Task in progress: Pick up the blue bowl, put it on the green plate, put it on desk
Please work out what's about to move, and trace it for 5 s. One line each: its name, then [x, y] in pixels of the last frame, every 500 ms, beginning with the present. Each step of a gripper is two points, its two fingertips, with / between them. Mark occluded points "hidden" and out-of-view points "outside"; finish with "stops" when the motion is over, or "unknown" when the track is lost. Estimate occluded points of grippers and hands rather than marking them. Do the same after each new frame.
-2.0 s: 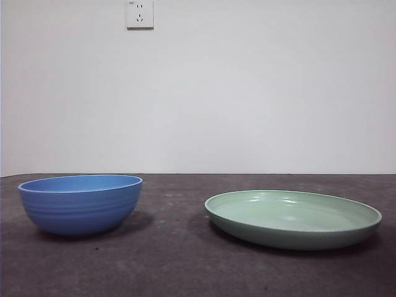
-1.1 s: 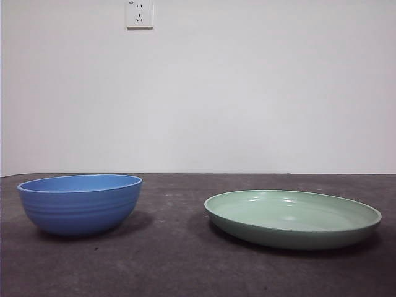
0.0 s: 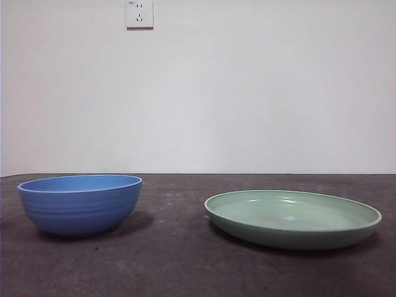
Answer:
blue bowl: [80, 204] [80, 204] [80, 204] [80, 204] [80, 204] [80, 204] [80, 204] [80, 203] [116, 183] [240, 165] [290, 195]
left gripper: outside outside outside outside outside [48, 48]/[0, 55] [61, 167]/[1, 173] [44, 200]/[17, 205] [72, 178]/[67, 178] [196, 157]/[191, 157] [243, 185]/[238, 184]

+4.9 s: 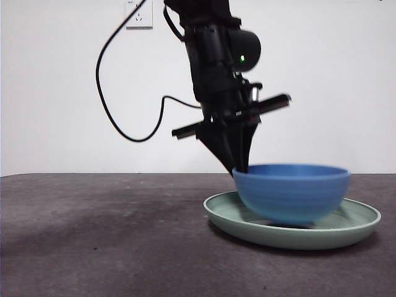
blue bowl: [291, 193] [289, 199] [291, 199] [292, 200] [292, 200] [292, 200] [292, 200] [291, 200] [287, 199] [273, 170] [195, 151]
green plate: [293, 220] [293, 220] [293, 220] [293, 220] [293, 220] [293, 220] [293, 220] [293, 220] [290, 220] [276, 189] [193, 171]
left gripper: [244, 183]/[239, 182] [234, 171]/[222, 169] [198, 76]/[150, 64] [176, 18]/[105, 0] outside outside outside outside outside outside outside
right gripper: outside outside outside outside outside [376, 70]/[395, 86] [366, 170]/[395, 184] [351, 202]/[387, 214] [348, 217]/[355, 218] [331, 184]/[337, 184] [256, 169]/[262, 170]

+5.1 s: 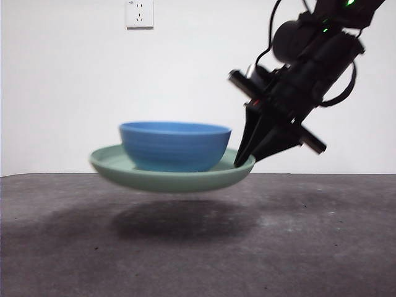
blue bowl: [175, 148] [175, 196] stops
green plate: [172, 168] [174, 216] stops
right gripper: [237, 166]/[243, 168] [240, 209]/[246, 210] [235, 192]/[261, 200] [251, 132]/[296, 150] [281, 51]/[340, 72] outside outside outside outside outside outside

